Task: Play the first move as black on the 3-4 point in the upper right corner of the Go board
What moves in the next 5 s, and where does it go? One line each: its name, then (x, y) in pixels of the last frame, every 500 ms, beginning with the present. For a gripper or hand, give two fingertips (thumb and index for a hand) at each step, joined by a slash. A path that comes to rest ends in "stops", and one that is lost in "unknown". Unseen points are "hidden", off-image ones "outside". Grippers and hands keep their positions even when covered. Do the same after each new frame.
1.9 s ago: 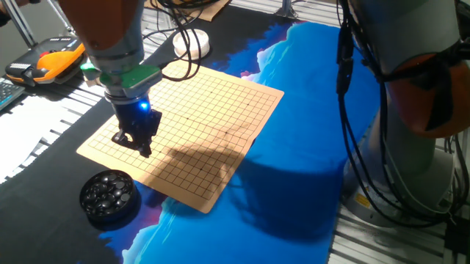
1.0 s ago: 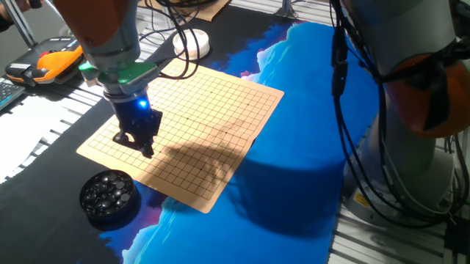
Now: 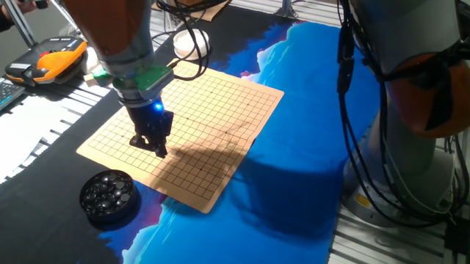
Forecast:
black Go stone: (162, 154) (161, 154) (161, 155) (161, 155) (164, 154) (172, 151) (180, 148) (187, 151) (189, 158) (188, 163) (188, 166)
human hand: (32, 9)/(36, 2) (27, 6)/(31, 1) (24, 5)/(28, 1) (23, 5)/(27, 1) (23, 6)/(27, 1) (25, 7)/(29, 1) (28, 8)/(32, 2) (31, 11)/(35, 4) (33, 14)/(36, 6) (34, 17)/(38, 8) (34, 18)/(39, 9)
gripper: (161, 154)/(162, 153) (160, 154)/(162, 153) (160, 154)/(161, 153) (160, 154)/(162, 153) (160, 154)/(161, 153) (161, 154)/(162, 153) (176, 149)/(178, 148) (188, 151)/(189, 150) (189, 158)/(190, 157) (188, 162)/(189, 161) (186, 165)/(187, 164)

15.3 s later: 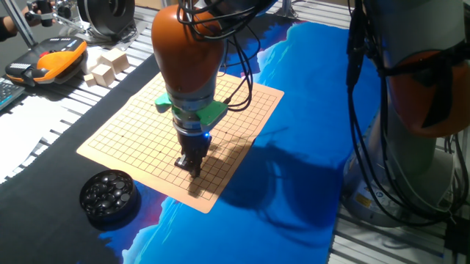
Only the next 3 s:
human hand: (37, 21)/(44, 10) (37, 20)/(44, 9) (37, 19)/(43, 8) (36, 17)/(42, 7) (36, 13)/(41, 4) (35, 8)/(39, 2) (33, 3)/(37, 0)
gripper: (193, 174)/(195, 171) (192, 173)/(196, 169) (191, 170)/(197, 164) (194, 164)/(194, 164) (198, 157)/(198, 157) (202, 148)/(202, 148) (198, 133)/(198, 133)

